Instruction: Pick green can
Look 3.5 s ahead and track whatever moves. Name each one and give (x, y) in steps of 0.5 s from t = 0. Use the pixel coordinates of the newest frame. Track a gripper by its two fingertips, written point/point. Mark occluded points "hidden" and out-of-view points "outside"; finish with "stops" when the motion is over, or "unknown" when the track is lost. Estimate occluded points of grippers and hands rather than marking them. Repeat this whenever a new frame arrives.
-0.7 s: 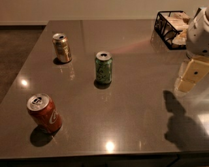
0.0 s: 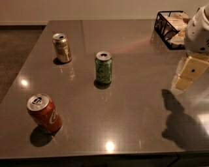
robot gripper: (176, 92)/(172, 40) (152, 88)/(154, 41) (128, 83)/(136, 41) (110, 80)/(123, 43) (100, 79)/(115, 46) (94, 79)/(110, 50) (93, 73)/(105, 53) (94, 69)/(102, 56)

